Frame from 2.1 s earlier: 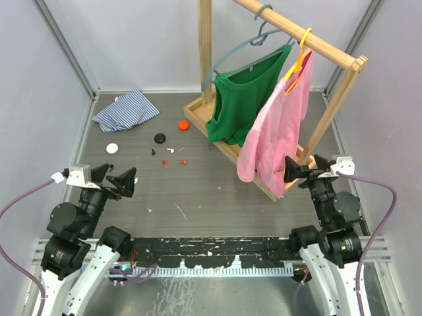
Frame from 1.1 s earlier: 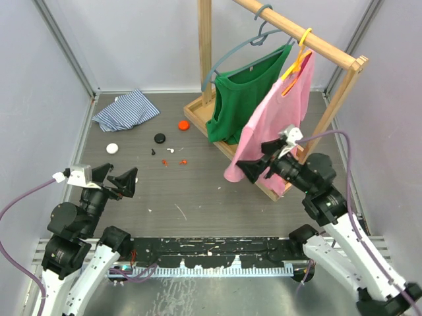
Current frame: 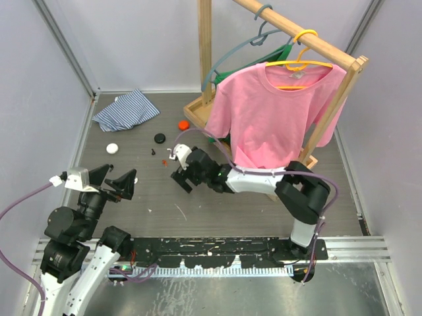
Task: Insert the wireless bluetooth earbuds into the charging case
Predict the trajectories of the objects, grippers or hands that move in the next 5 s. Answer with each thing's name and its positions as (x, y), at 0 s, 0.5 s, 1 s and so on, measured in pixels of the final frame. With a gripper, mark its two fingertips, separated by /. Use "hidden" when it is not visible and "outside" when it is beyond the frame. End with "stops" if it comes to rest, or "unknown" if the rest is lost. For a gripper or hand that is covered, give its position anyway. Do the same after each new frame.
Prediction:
wooden clothes rack: (270, 99) (270, 99) (272, 98) (285, 90) (298, 81) (307, 79) stops
pink shirt: (273, 112) (278, 112) (284, 111) (296, 102) (309, 94) (317, 91) stops
green tank top: (245, 99) (246, 98) (249, 97) (262, 92) (273, 86) (276, 83) (274, 85) stops
yellow hanger: (299, 65) (300, 64) (303, 63) (318, 55) (335, 46) (345, 39) stops
grey-blue hanger: (251, 49) (251, 47) (252, 45) (267, 40) (281, 35) (290, 35) stops
robot's left gripper: (110, 163)/(135, 167) (111, 164)/(136, 168) (111, 164)/(136, 168) (112, 164)/(136, 169) (112, 164)/(137, 169) (112, 164)/(137, 169) (113, 162)/(138, 165) (120, 163)/(146, 162) (123, 161)/(148, 158) (103, 160)/(125, 149) (102, 156)/(119, 144)
robot's right gripper: (183, 182)/(197, 164) (195, 164)/(211, 151) (200, 161)/(217, 150) (217, 150)/(235, 142) (225, 147)/(244, 142) (237, 146)/(257, 142) (218, 153)/(238, 145) (215, 172)/(234, 161) (218, 177)/(237, 167) (222, 172)/(241, 163) (223, 171)/(243, 162)

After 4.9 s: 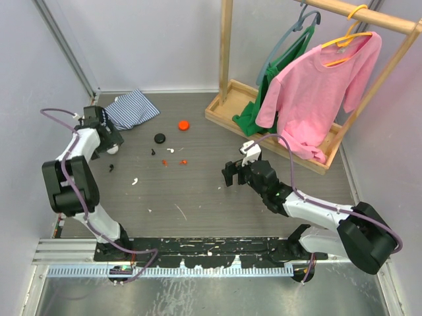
white charging case: (112, 149) (112, 149) (112, 149) (116, 151) (136, 155) (166, 160) (186, 164) (198, 166) (202, 167) (202, 163) (204, 158)
robot's left gripper: (100, 156)/(118, 145) (105, 151)/(120, 141) (106, 152)/(118, 144) (110, 154)/(119, 147) (131, 155)/(139, 148) (162, 160)/(171, 154) (184, 163)/(193, 158) (193, 163)/(201, 159) (195, 164)/(203, 160) (192, 164)/(205, 159) (185, 155)/(197, 155)
robot's right gripper: (223, 171)/(243, 162) (224, 172)/(245, 163) (225, 172)/(245, 164) (225, 172)/(245, 164) (220, 173)/(239, 164) (212, 173)/(229, 165) (200, 175)/(215, 165) (197, 172)/(209, 166) (198, 167)/(205, 163) (198, 167)/(202, 165) (205, 160)/(208, 157)

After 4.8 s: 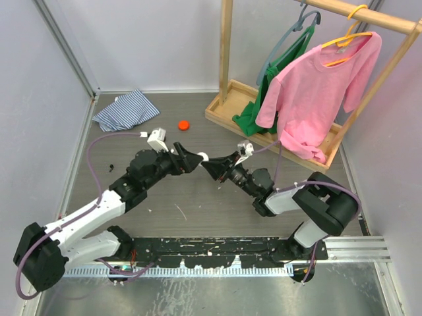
white charging case: (202, 158) (208, 157) (206, 164) (206, 163) (206, 161) (203, 166) (202, 169) (205, 171) stops
robot's left gripper: (187, 158)/(201, 156) (191, 153)/(200, 157) (199, 154)/(202, 159) (201, 157)/(203, 160) (202, 159)/(203, 161) (198, 162)/(200, 165) (199, 165)/(200, 169) (203, 167)/(204, 171) stops
robot's right gripper: (202, 162)/(206, 159) (209, 160)/(211, 157) (208, 166)/(209, 163) (207, 165)/(208, 162) (207, 165)/(208, 160) (208, 170)/(211, 156) (208, 179)/(211, 163) stops

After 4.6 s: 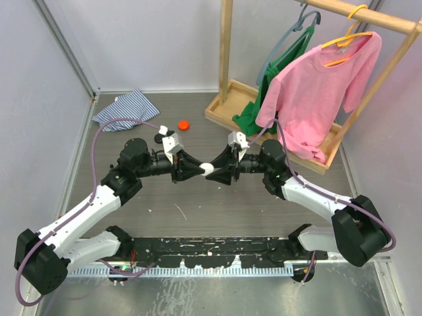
white charging case: (206, 169) (207, 169) (207, 169) (207, 168) (207, 167) (207, 168) (207, 169) (210, 171) (211, 171) (214, 171) (217, 171)
robot's left gripper: (203, 165)/(204, 170) (203, 165)/(205, 170) (204, 165)/(205, 169) (204, 165)/(206, 169) (203, 163)/(205, 168) (204, 164)/(205, 168) (203, 162)/(206, 171) (204, 162)/(208, 173) (206, 159)/(210, 169) (203, 154)/(211, 164) (182, 152)/(196, 158)
robot's right gripper: (206, 177)/(206, 167) (206, 177)/(206, 167) (206, 176)/(206, 168) (205, 174)/(206, 168) (205, 175)/(206, 168) (206, 175)/(206, 169) (206, 176)/(206, 170) (208, 179)/(208, 173) (210, 179)/(210, 172) (211, 180)/(211, 174) (216, 179)/(217, 173)

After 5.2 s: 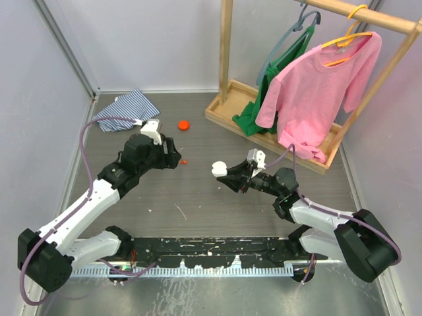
white earbud: hidden (135, 181) (135, 181) (138, 181) (152, 180) (162, 182) (164, 182) stops
robot's left gripper: (163, 154)/(180, 155) (139, 170)/(154, 165) (132, 179)/(144, 172) (137, 181)/(142, 177) (151, 178)/(153, 177) (163, 182)/(166, 180) (161, 183)/(164, 181) (160, 181)/(163, 179) (160, 180)/(164, 178) (159, 179)/(162, 177) (164, 181)/(168, 178)

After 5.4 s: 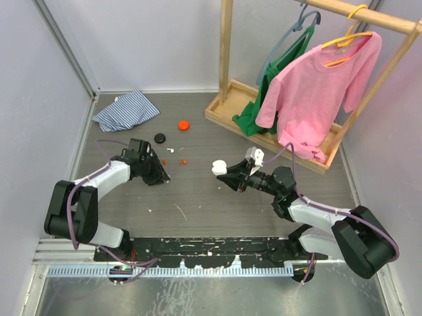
white charging case: (219, 168) (219, 168) (219, 168) (219, 169) (219, 169) (219, 169) (217, 166) (214, 162) stops
white earbud: (167, 180) (168, 179) (168, 179) (169, 179) (168, 180) (174, 171) (183, 156) (192, 150) (198, 153) (204, 156) (210, 159)
robot's left gripper: (163, 181)/(169, 178) (163, 172)/(169, 170) (166, 176)/(171, 175) (168, 177)/(172, 176) (168, 178)/(170, 178) (172, 168)/(174, 167) (183, 148)/(185, 149) (190, 144)/(190, 145) (199, 154)/(200, 156) (209, 160)/(209, 162) (211, 158)/(211, 160)
robot's right gripper: (217, 176)/(220, 171) (217, 176)/(220, 171) (217, 176)/(220, 171) (217, 177)/(220, 172) (217, 177)/(220, 172) (217, 177)/(220, 172) (217, 176)/(219, 171) (212, 170)/(214, 165) stops

